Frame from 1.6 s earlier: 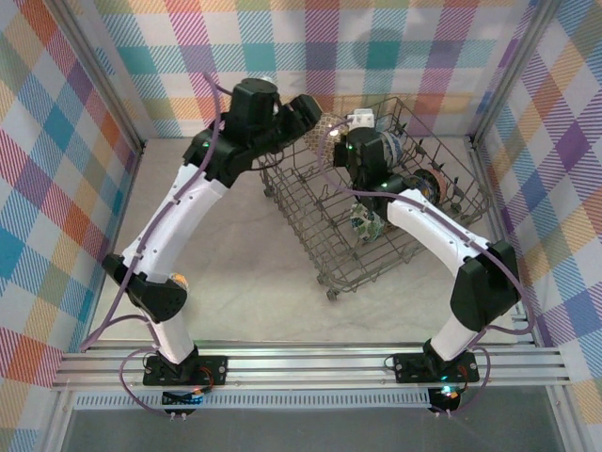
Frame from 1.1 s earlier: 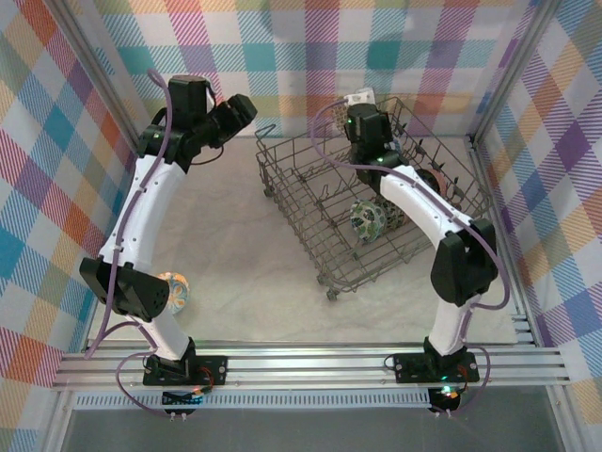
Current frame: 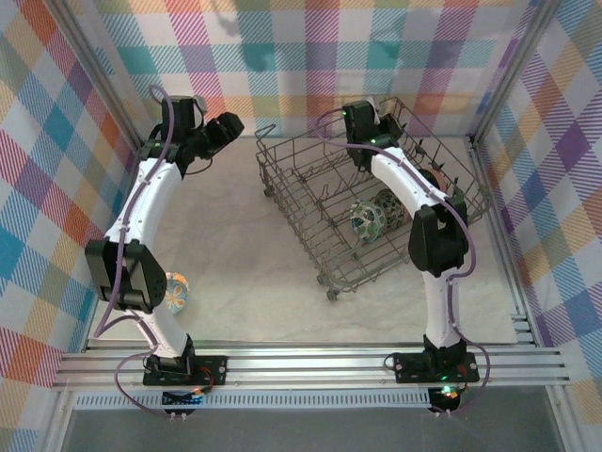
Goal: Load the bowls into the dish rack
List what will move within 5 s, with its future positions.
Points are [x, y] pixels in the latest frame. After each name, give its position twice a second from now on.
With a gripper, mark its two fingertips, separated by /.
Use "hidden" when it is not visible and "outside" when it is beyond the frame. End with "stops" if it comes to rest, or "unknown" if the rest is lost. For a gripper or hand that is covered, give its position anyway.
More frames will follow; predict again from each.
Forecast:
brown patterned bowl: hidden hidden hidden [370, 150] [367, 153] [363, 157] [361, 159] [360, 161] [358, 163] hidden hidden
robot's left gripper: [222, 140]/[239, 126] [226, 135]/[243, 121] [229, 136]/[245, 122] [230, 134]/[246, 121] [231, 135]/[246, 122] [231, 136]/[246, 122] [231, 137]/[246, 123] [232, 142]/[246, 128] [218, 156]/[234, 140] [177, 205]/[195, 184] [165, 265]/[182, 243]
robot's right gripper: [393, 126]/[394, 126] [386, 131]/[386, 130] [381, 136]/[381, 135] [374, 138]/[375, 137] [369, 142]/[374, 137] [366, 145]/[372, 139] [364, 150]/[371, 143] [358, 153]/[372, 140] [340, 155]/[363, 135] [331, 156]/[362, 139] [332, 178]/[364, 162]

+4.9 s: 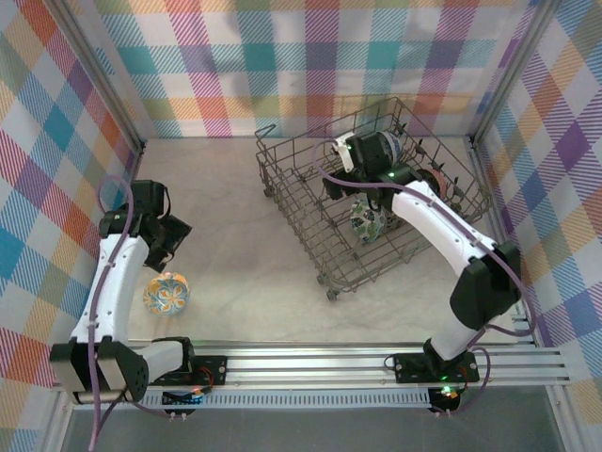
orange and blue floral bowl: [167, 293] [167, 293] [167, 293] [167, 294] [166, 294] [169, 283] [187, 219] [246, 163] [251, 158] stops
robot's left gripper: [164, 259]/[181, 236] [166, 284]/[182, 262] [172, 284]/[185, 268] [176, 285]/[185, 274] [181, 285]/[185, 280] [182, 276]/[183, 273] [196, 200]/[196, 198] [253, 142]/[254, 140] [261, 138]/[262, 136] stops
robot's right gripper: [333, 181]/[364, 164] [332, 176]/[363, 159] [331, 176]/[363, 160] [332, 184]/[363, 168] [334, 186]/[366, 170] [333, 187]/[364, 171] [315, 176]/[342, 159] [275, 184]/[292, 165] [269, 170]/[283, 157] [263, 162]/[274, 153] [265, 158]/[274, 153]

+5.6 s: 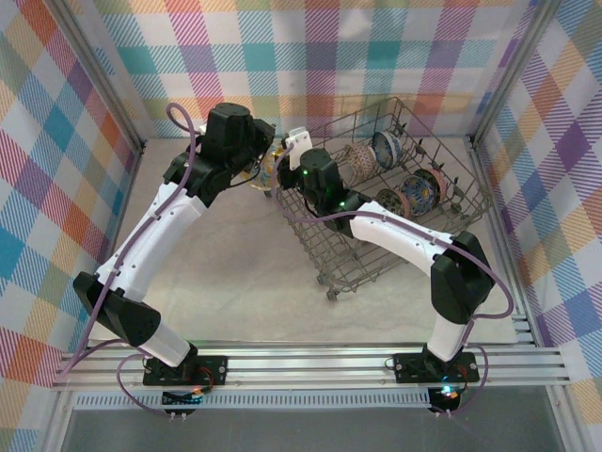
orange and blue floral bowl: [262, 167] [271, 163] [280, 148] [300, 101] [314, 120] [328, 140] [338, 152] [344, 156] [342, 158] [339, 161] [336, 166]
robot's left gripper: [264, 141]/[269, 131] [273, 142]/[281, 129] [256, 136]/[269, 121] [207, 129]/[220, 114] [202, 152]/[214, 139] [208, 157]/[220, 144] [212, 146]/[223, 134] [214, 147]/[225, 134] [215, 147]/[225, 134] stops
robot's right gripper: [279, 153]/[283, 151] [288, 149]/[290, 148] [296, 132]/[299, 132] [325, 91]/[327, 90] [333, 120]/[335, 119] [344, 124]/[345, 123] [351, 135]/[352, 134] [350, 138]/[352, 136] [343, 146]/[344, 144] [341, 144]/[342, 143] [340, 152]/[341, 150]

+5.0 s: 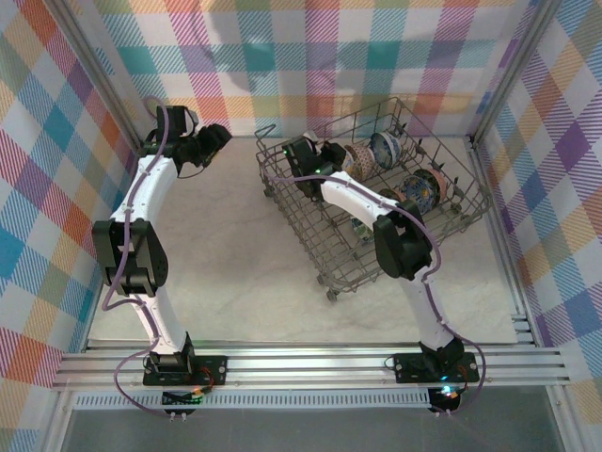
brown patterned bowl: [358, 163] [358, 163] [358, 163] [358, 163] hidden hidden [358, 163] [356, 163] [347, 163] [329, 163] [320, 164]
orange and blue floral bowl: [336, 166] [333, 169] [332, 173] [332, 174] [332, 174] [332, 174] [332, 174] [330, 174] [320, 172] [301, 170] [292, 169]
wire dish rack: [369, 194] [369, 194] [369, 194] [369, 194] [369, 194] [369, 194] [369, 194] [366, 194] [354, 195] [329, 195] [316, 196]
green leaf bowl: [368, 220] [368, 220] [368, 220] [368, 220] [368, 220] [368, 220] [368, 220] [364, 220] [348, 220] [319, 222] [305, 222]
blue and white bowl: [387, 150] [387, 150] [387, 150] [387, 150] [387, 150] hidden hidden hidden [377, 153] [362, 157] [353, 159]
pink bowl with black floral interior: [392, 207] [392, 207] [392, 207] [392, 207] hidden hidden [392, 207] [389, 208] [375, 211] [348, 214] [335, 216]
dark blue patterned bowl: [418, 194] [418, 194] [418, 194] [418, 194] [418, 194] hidden hidden hidden [403, 201] [377, 207] [364, 210]
pink bowl with dark rim: [430, 186] [430, 186] [430, 186] [430, 186] [430, 186] hidden hidden hidden [416, 194] [392, 202] [380, 205]
robot's left gripper: [217, 150]/[228, 138] [218, 148]/[228, 136] [219, 148]/[229, 136] [221, 150]/[232, 138] [242, 156]/[256, 147] [265, 166]/[284, 161] [273, 182]/[292, 179] [283, 180]/[289, 179] [266, 172]/[269, 171] [232, 167]/[233, 167] [221, 161]/[223, 161]
robot's right gripper: [340, 151]/[341, 149] [338, 156]/[341, 152] [334, 163]/[343, 152] [327, 166]/[346, 148] [321, 154]/[349, 136] [340, 163]/[372, 146] [369, 171]/[404, 159] [370, 169]/[406, 160] [381, 155]/[416, 151] [426, 155]/[462, 157] [427, 190]/[460, 193]

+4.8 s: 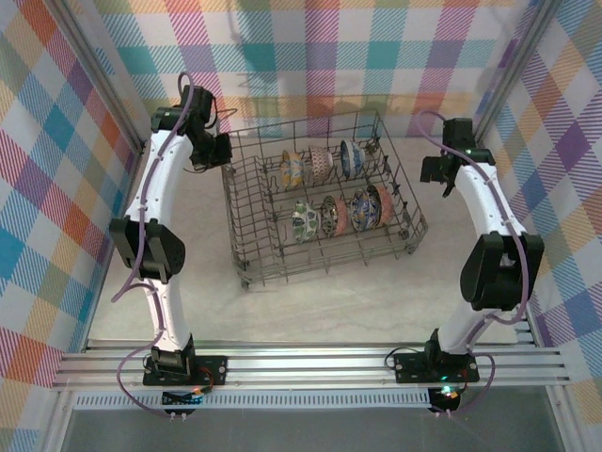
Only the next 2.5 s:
brown patterned bowl: [320, 164] [320, 164] [320, 171] [318, 177] stops
wire dish rack: [317, 196] [315, 196] [309, 202] [301, 207] stops
green leaf bowl: [306, 222] [304, 221] [297, 228] [289, 233] stops
blue and white bowl: [353, 159] [353, 159] [354, 169] [354, 178] stops
pink bowl with black floral interior: [335, 216] [334, 216] [327, 225] [319, 234] stops
dark blue patterned bowl: [364, 210] [363, 210] [357, 222] [349, 233] stops
pink bowl with dark rim: [380, 205] [379, 205] [373, 218] [367, 231] stops
robot's left gripper: [222, 162]/[223, 162] [207, 158]/[223, 152] [186, 151]/[213, 141] [170, 151]/[200, 139] [126, 181]/[159, 161] [158, 250]/[189, 236]
robot's right gripper: [433, 174]/[467, 178] [418, 210]/[450, 213] [411, 227]/[444, 231] [410, 242]/[445, 246] [430, 206]/[464, 213] [420, 230]/[451, 240]

